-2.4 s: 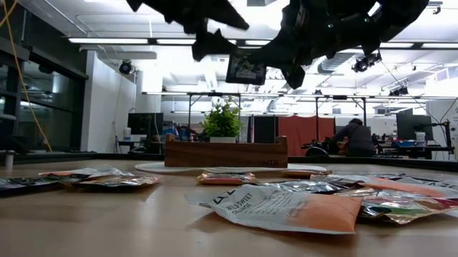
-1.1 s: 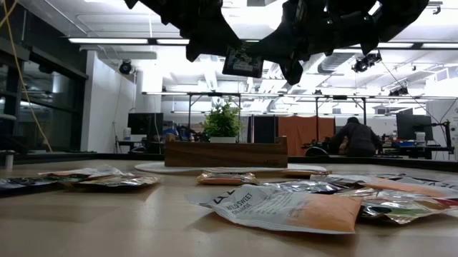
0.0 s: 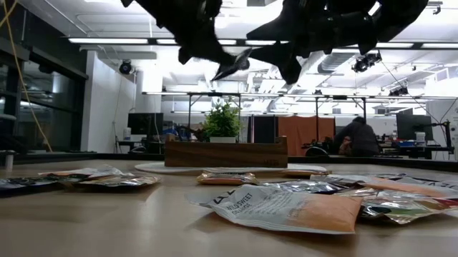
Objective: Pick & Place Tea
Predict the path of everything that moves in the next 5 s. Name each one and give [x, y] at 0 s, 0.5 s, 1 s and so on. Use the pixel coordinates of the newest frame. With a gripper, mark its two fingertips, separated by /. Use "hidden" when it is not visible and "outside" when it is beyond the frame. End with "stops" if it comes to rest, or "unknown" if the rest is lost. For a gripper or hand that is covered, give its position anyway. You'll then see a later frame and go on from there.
black and green tea packet: [233, 65] [205, 91] [193, 107] [192, 123] [191, 136] [189, 142] [190, 144] [189, 146] stops
robot's left gripper: [228, 64]/[228, 64] [201, 79]/[201, 79] [191, 95]/[191, 95] [193, 109]/[193, 109] [190, 123]/[190, 123] [184, 134]/[184, 134] [185, 131]/[191, 129] [183, 106]/[192, 101] [168, 81]/[177, 71] [149, 66]/[155, 47] [125, 79]/[128, 58]
robot's right gripper: [247, 36]/[246, 53] [271, 31]/[271, 52] [312, 4]/[310, 26] outside/[326, 20] [331, 4]/[328, 25] [332, 5]/[329, 26] [331, 6]/[329, 27] [339, 16]/[338, 35] [369, 11]/[358, 33] [362, 18]/[351, 38] [358, 25]/[349, 44]

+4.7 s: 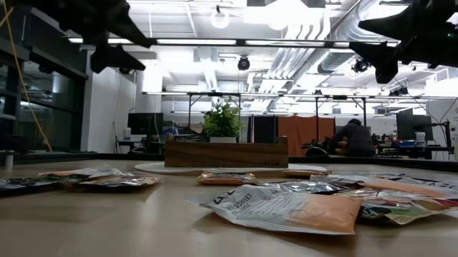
green and red foil tea packet: [116, 181] [116, 181] [116, 181] [116, 181] [116, 181] [115, 181] [115, 181] [114, 181] [111, 181] [111, 180] [103, 178]
robot's left gripper: [145, 67]/[150, 46] [108, 86]/[108, 65] [54, 121]/[63, 101] [29, 148]/[53, 115] [7, 179]/[49, 146] outside/[42, 154] [21, 159]/[54, 136] [37, 155]/[65, 146] [17, 175]/[45, 179] [11, 194]/[41, 200] [15, 197]/[24, 199]

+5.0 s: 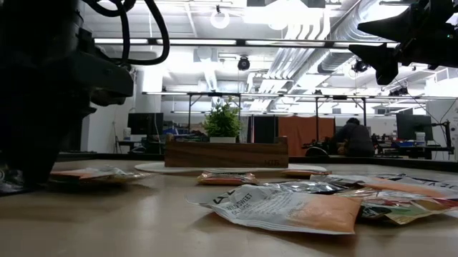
dark purple tea packet: [11, 183] [23, 174] [140, 74] [182, 85] [201, 88] [200, 94] [197, 110] [194, 126] [193, 135] [193, 137] [192, 142]
robot's left gripper: [15, 197]/[24, 199] [46, 171]/[46, 171] [151, 75]/[151, 75] [192, 86]/[192, 86] [201, 77]/[201, 77] [199, 87]/[199, 87] [192, 109]/[192, 109] [195, 114]/[195, 114] [195, 126]/[195, 126] [192, 129]/[196, 129] [188, 129]/[199, 130]

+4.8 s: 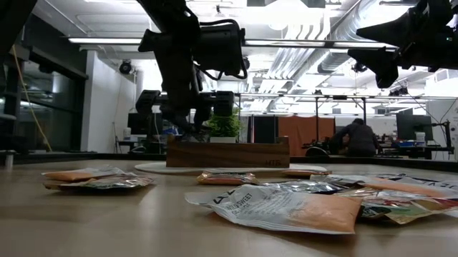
robot's left gripper: [189, 129]/[199, 129] [182, 129]/[193, 130] [181, 113]/[193, 114] [187, 66]/[198, 65] [196, 44]/[203, 41] [168, 45]/[169, 42] [128, 85]/[126, 79] [104, 137]/[110, 128] [96, 154]/[114, 142] [94, 167]/[114, 157] [97, 166]/[117, 154]

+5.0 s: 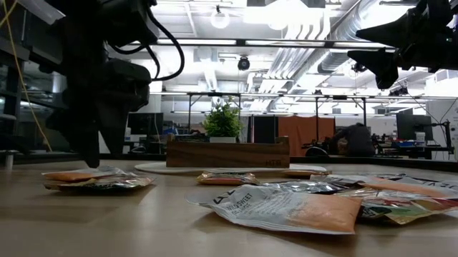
orange and white tea packet: [84, 174] [84, 174] [84, 174] [84, 174] [84, 174] [79, 176] [84, 171] [112, 164] [149, 132] [182, 104] [209, 88]
green and red foil tea packet: [102, 183] [102, 183] [102, 183] [102, 183] [102, 183] [102, 183] [101, 184] [93, 184] stops
robot's left gripper: [97, 166]/[117, 154] [97, 174]/[117, 165] [97, 175]/[117, 165] [98, 175]/[118, 162] [96, 174]/[115, 162] [94, 173]/[101, 170] [98, 173]/[98, 173] [120, 149]/[120, 149] [144, 115]/[144, 115] [180, 75]/[180, 75] [201, 69]/[201, 69]

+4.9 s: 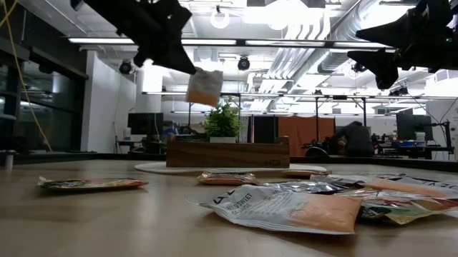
orange and white tea packet: [205, 87] [228, 90] [231, 111] [230, 121] [229, 131] [228, 136] [226, 141] [224, 147] stops
robot's left gripper: [195, 70]/[195, 70] [217, 75]/[217, 75] [222, 97]/[222, 97] [220, 106]/[220, 106] [218, 115]/[218, 115] [219, 120]/[219, 120] [217, 120]/[222, 120] [212, 118]/[221, 118] [217, 105]/[226, 105] [193, 87]/[202, 84] [170, 86]/[180, 76]

